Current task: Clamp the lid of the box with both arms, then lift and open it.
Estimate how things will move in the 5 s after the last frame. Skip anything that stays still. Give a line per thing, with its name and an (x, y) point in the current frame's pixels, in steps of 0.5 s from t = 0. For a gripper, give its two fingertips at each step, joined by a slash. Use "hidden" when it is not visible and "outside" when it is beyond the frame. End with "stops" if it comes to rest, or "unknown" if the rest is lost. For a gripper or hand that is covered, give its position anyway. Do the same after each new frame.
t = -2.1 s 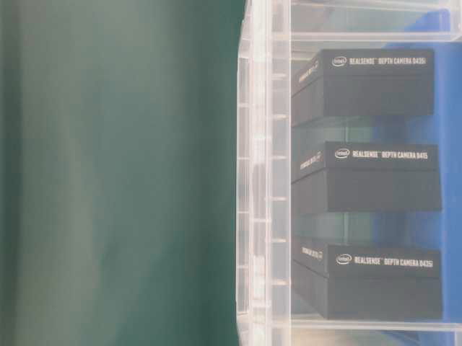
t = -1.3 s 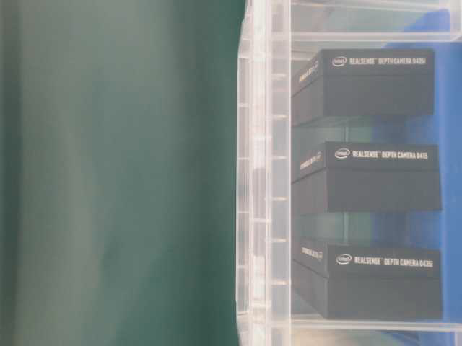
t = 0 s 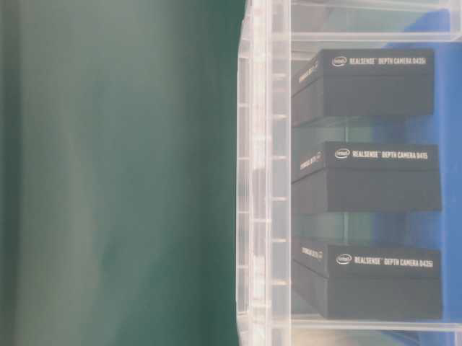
clear plastic lid: (254, 179) (254, 179) (254, 179) (254, 179) (254, 179) (254, 177) (254, 181) (253, 185) (254, 188) (254, 191) (249, 194)
clear plastic storage box: (354, 177) (354, 177) (354, 177) (354, 177) (354, 177) (354, 177) (353, 180) (352, 184) (353, 186) (354, 189) (355, 193)
right gripper: outside outside outside outside outside (273, 3)/(266, 9) (273, 9)/(266, 15) (273, 14)/(267, 20) (273, 14)/(267, 20) (271, 14)/(265, 20) (260, 15)/(255, 21)

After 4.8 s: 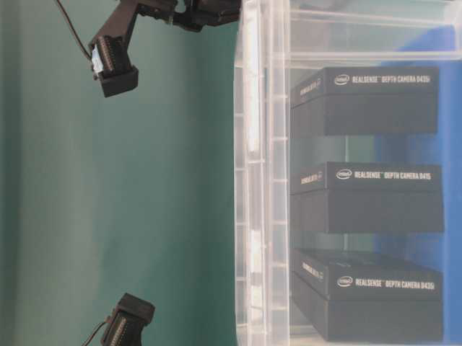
clear plastic lid: (252, 195) (243, 193) (220, 188) (203, 185) (195, 183) (193, 180) (190, 178) (185, 176) (178, 175) (178, 173) (188, 173)
right gripper: (264, 16)/(258, 22) (254, 14)/(248, 20) (236, 4)/(231, 10) (220, 4)/(215, 9) (211, 4)/(207, 9) (206, 0)/(202, 2) outside outside outside outside outside

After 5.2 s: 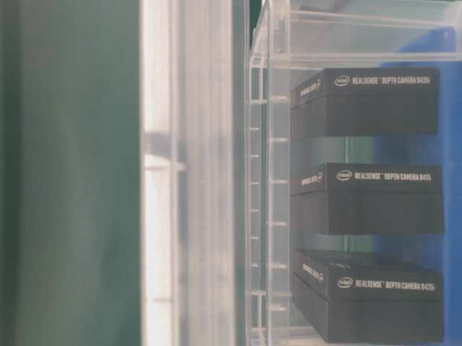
clear plastic lid: (194, 173) (245, 173) hidden hidden hidden hidden hidden hidden hidden hidden hidden

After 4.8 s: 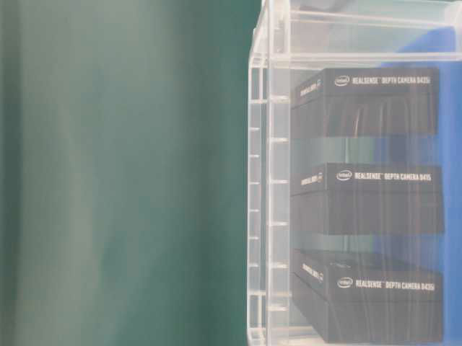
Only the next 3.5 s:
right gripper: outside (55, 30)/(36, 0) (38, 33)/(18, 0) (54, 18)/(35, 0) (88, 1)/(71, 0) (115, 1)/(97, 0) (110, 4)/(92, 0) (105, 6)/(87, 0)

